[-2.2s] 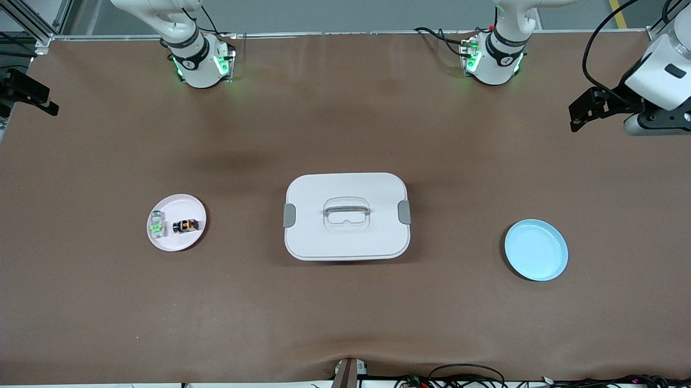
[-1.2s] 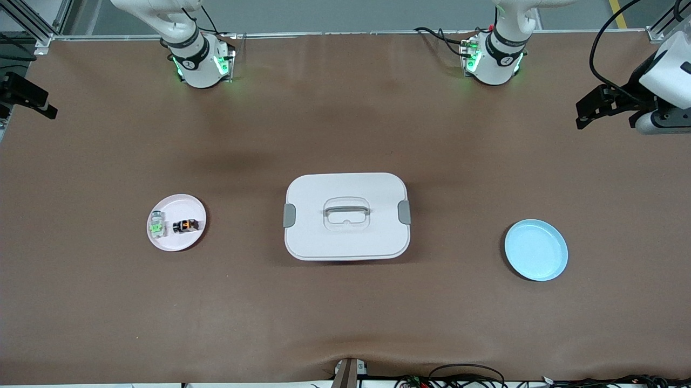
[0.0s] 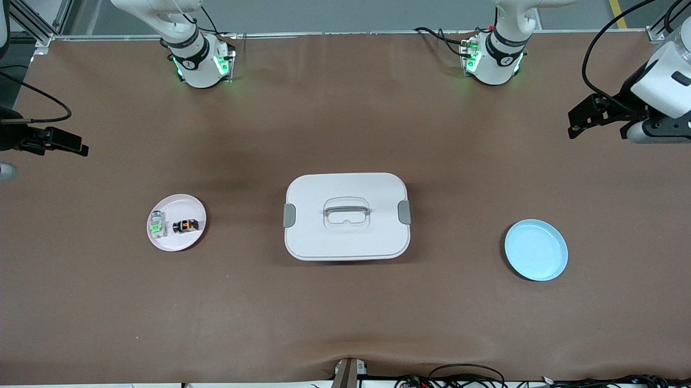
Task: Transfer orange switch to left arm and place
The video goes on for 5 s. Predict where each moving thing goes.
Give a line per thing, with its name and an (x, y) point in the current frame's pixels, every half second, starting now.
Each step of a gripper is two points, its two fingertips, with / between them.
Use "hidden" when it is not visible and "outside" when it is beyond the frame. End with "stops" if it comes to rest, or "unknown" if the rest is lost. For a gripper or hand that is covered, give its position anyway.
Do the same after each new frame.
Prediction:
robot's right gripper: (46, 151)/(86, 152) (58, 161)/(96, 162) (65, 171)/(102, 172) (81, 178)/(116, 179) (110, 188)/(143, 187) (139, 199)/(170, 197) (156, 213)/(185, 210) (164, 222)/(192, 219) (165, 228)/(193, 226) stops

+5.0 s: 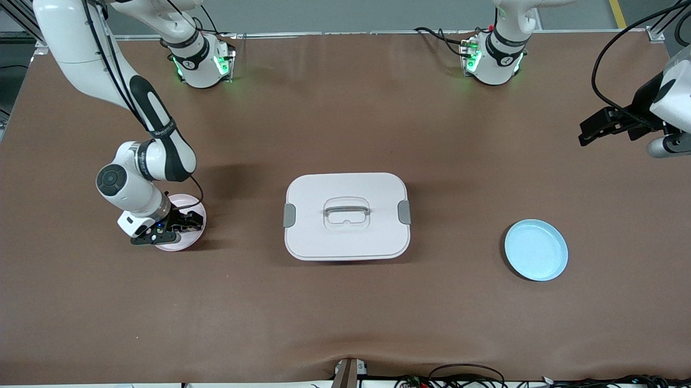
orange and black switch: (188, 225) (190, 224) (193, 223) (201, 221) (235, 216) (292, 210) (345, 203) (387, 198) (408, 193) (420, 183) (431, 170)
robot's left gripper: (583, 141)/(628, 137) (584, 139)/(629, 134) (583, 137)/(629, 132) (586, 130)/(632, 125) (584, 123)/(631, 119) (570, 121)/(617, 119) (566, 114)/(612, 118) (563, 120)/(603, 129) (517, 124)/(551, 136) (455, 134)/(483, 148) (433, 140)/(459, 154)
robot's right gripper: (170, 230)/(197, 227) (175, 231)/(195, 229) (175, 230)/(196, 228) (179, 221)/(199, 222) (223, 212)/(243, 220) (279, 198)/(298, 211) (336, 187)/(351, 205) (385, 178)/(394, 200) (407, 177)/(411, 201) (417, 170)/(419, 195) (428, 155)/(432, 179)

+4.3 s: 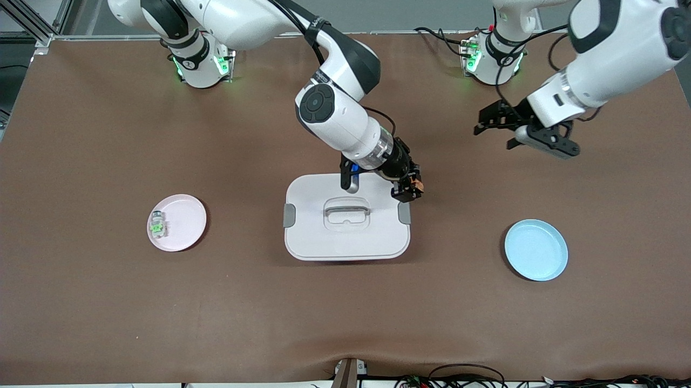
orange and black switch: (415, 189) (426, 176) (437, 162) (441, 161) (445, 161) (447, 160) (447, 160) (448, 159) (459, 165) (483, 180) (509, 199)
robot's left gripper: (477, 132)/(507, 145) (440, 136)/(467, 149) (431, 141)/(456, 157) (437, 143)/(461, 157) (447, 138)/(468, 151) (445, 138)/(464, 151) (442, 144)/(459, 154) (431, 147)/(445, 155) (433, 150)/(442, 156) (450, 159)/(460, 164) (494, 188)/(506, 193)
robot's right gripper: (415, 171)/(417, 196) (421, 167)/(423, 192) (435, 144)/(440, 168) (439, 145)/(442, 168) (445, 146)/(447, 170) (446, 145)/(449, 169) (449, 145)/(451, 169) (449, 146)/(451, 170) stops

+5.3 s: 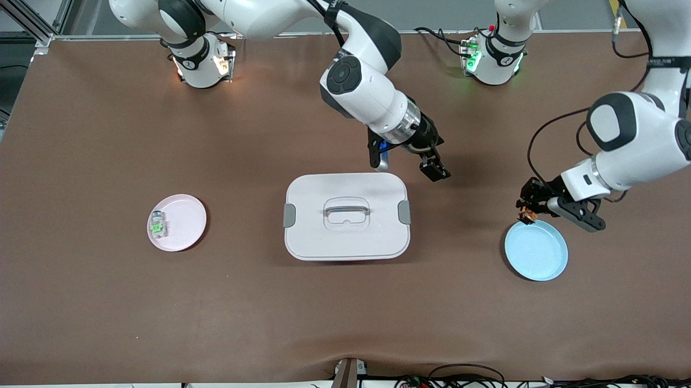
orange and black switch: (528, 216) (539, 245) (536, 249) stops
robot's left gripper: (518, 206)/(530, 213) (537, 235)/(546, 246) (540, 241)/(546, 254) (534, 244)/(539, 259) (540, 241)/(557, 269) (556, 238)/(588, 258) (574, 225)/(613, 230) (584, 197)/(625, 191) (592, 170)/(636, 162) (586, 149)/(632, 143) (581, 136)/(626, 130)
robot's right gripper: (440, 145)/(447, 175) (405, 155)/(425, 180) (343, 168)/(371, 187) (295, 171)/(328, 186) (202, 183)/(242, 188) (135, 187)/(177, 188) (86, 193)/(129, 193) (70, 187)/(112, 189) (48, 185)/(90, 188) (27, 169)/(72, 172) (26, 163)/(71, 166)

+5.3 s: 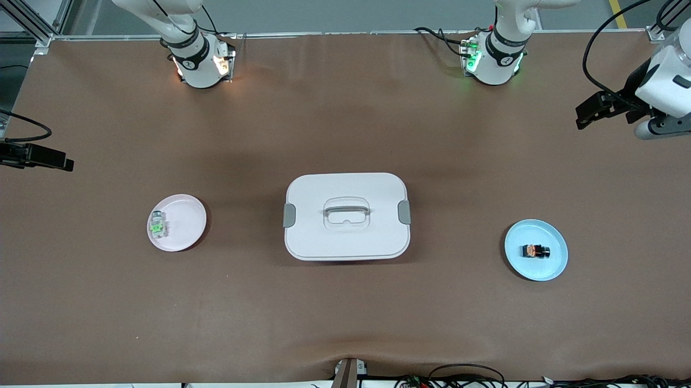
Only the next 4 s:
robot's right gripper: (27, 164)/(71, 166) (26, 163)/(71, 165) (33, 158)/(78, 160) (45, 141)/(88, 144) (50, 140)/(92, 143) (53, 135)/(95, 138) (45, 129)/(88, 132) (34, 128)/(78, 131) (34, 126)/(77, 128)

